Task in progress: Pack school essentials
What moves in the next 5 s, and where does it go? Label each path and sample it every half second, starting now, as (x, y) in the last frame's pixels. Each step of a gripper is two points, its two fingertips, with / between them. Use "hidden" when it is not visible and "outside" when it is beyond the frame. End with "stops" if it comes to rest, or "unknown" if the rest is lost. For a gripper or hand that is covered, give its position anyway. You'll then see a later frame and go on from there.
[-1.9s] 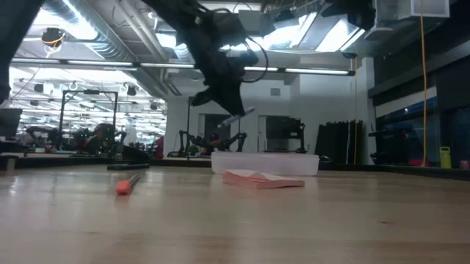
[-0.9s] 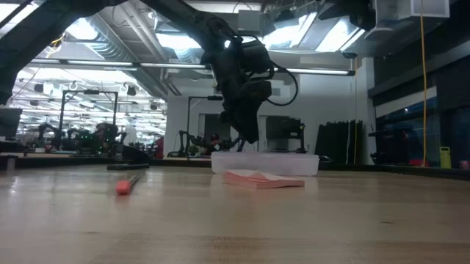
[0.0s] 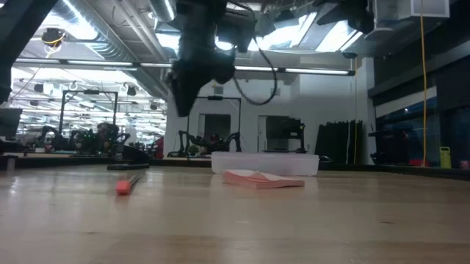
pencil with orange eraser cap: (128, 184) (128, 184) (128, 184) (128, 184) (128, 184) (137, 176) (161, 155) (185, 135) (234, 101) (237, 107) (245, 124)
robot's left gripper: (181, 117)/(184, 116) (147, 98)/(157, 96) (136, 98)/(154, 97) (128, 156)/(148, 155) (122, 173)/(143, 171) (110, 192)/(130, 191) (112, 190)/(113, 190) (177, 142)/(178, 142) (242, 97)/(242, 97) (237, 107)/(237, 107) (254, 124)/(254, 124)
robot's right gripper: (314, 8)/(318, 24) outside/(353, 13) outside/(369, 4) outside/(370, 3) outside/(369, 3) outside/(369, 3) outside/(369, 3) outside/(370, 4) outside/(369, 5) (351, 15)/(356, 28) (339, 25)/(347, 37)

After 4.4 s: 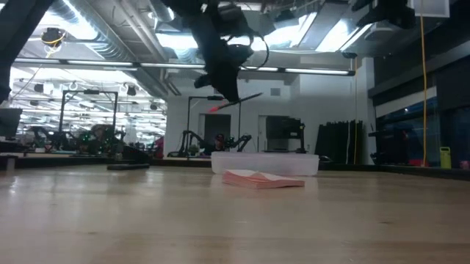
pencil with orange eraser cap: (235, 103) (245, 124) hidden hidden hidden hidden hidden hidden hidden hidden hidden
robot's left gripper: (237, 103)/(237, 103) (248, 124)/(248, 124) (259, 124)/(259, 124) (258, 124)/(260, 123) (250, 128)/(253, 126) (225, 122)/(228, 121) (168, 97)/(171, 97) (148, 66)/(151, 65) (145, 62)/(149, 61) stops
robot's right gripper: (353, 12)/(357, 26) (342, 21)/(349, 34) (329, 32)/(338, 44) (329, 31)/(338, 43) (330, 30)/(338, 43) (331, 29)/(339, 41) (331, 29)/(339, 41) (328, 32)/(337, 44) (313, 105)/(325, 107) (305, 141)/(317, 141) (303, 155)/(315, 153)

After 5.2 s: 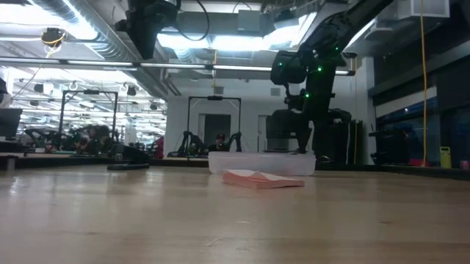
translucent plastic pencil box: (262, 164) (262, 164) (262, 164) (262, 164) (260, 164) (254, 164) (250, 164) (249, 164) (255, 163) (262, 163) (269, 162)
robot's right gripper: (302, 151)/(313, 150) (297, 152)/(308, 151) (294, 152)/(304, 152) (312, 146)/(323, 144) (302, 155)/(313, 154) (295, 153)/(306, 153) (283, 145)/(294, 146) (289, 149)/(300, 151) (290, 159)/(300, 160) (299, 160)/(299, 160) (307, 156)/(307, 156)

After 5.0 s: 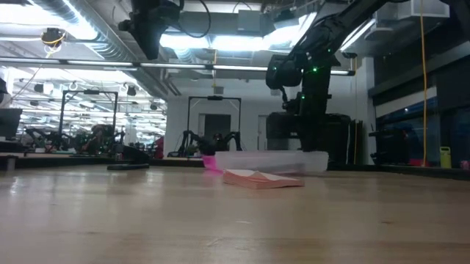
translucent plastic pencil box: (269, 162) (268, 160) (266, 158) (265, 156) (262, 160) (265, 164) (265, 164) (259, 164) (247, 164) stops
robot's right gripper: (307, 156)/(307, 156) (305, 157)/(308, 157) (304, 142)/(306, 142) (304, 142)/(304, 142) (303, 148)/(303, 148) (306, 156)/(308, 156) (312, 137)/(321, 138) (322, 160)/(332, 161) (316, 151)/(327, 154) (259, 109)/(264, 115) (240, 134)/(245, 137)

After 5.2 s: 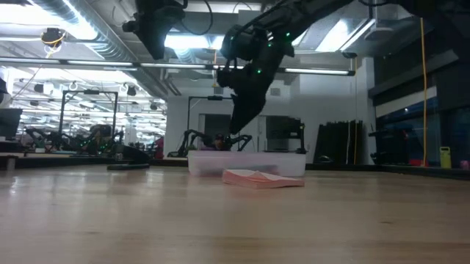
robot's right gripper: (233, 133)/(234, 134) (237, 150)/(237, 150) (239, 150)/(238, 150) (245, 161)/(246, 160) (255, 162)/(257, 162) (256, 162)/(256, 162) (257, 163)/(256, 162) (258, 163)/(256, 162) (256, 156)/(255, 155) (255, 134)/(255, 135) (289, 81)/(289, 85)

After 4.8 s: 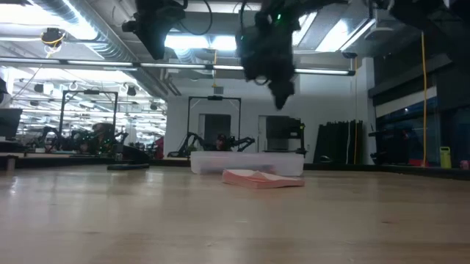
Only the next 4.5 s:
robot's left gripper: (158, 61)/(161, 60) (158, 61)/(161, 60) (158, 60)/(161, 60) (158, 60)/(161, 60) (157, 60)/(160, 60) (137, 87)/(141, 87) (123, 101)/(131, 102) (134, 119)/(153, 119) (137, 144)/(156, 145) (131, 155)/(150, 158)
robot's right gripper: (276, 107)/(277, 110) (313, 54)/(313, 59) (361, 61)/(362, 68) (331, 95)/(340, 112) (280, 96)/(291, 119) (279, 82)/(291, 105) (282, 82)/(293, 105) (295, 74)/(302, 99) (305, 73)/(311, 97) (305, 73)/(311, 97)

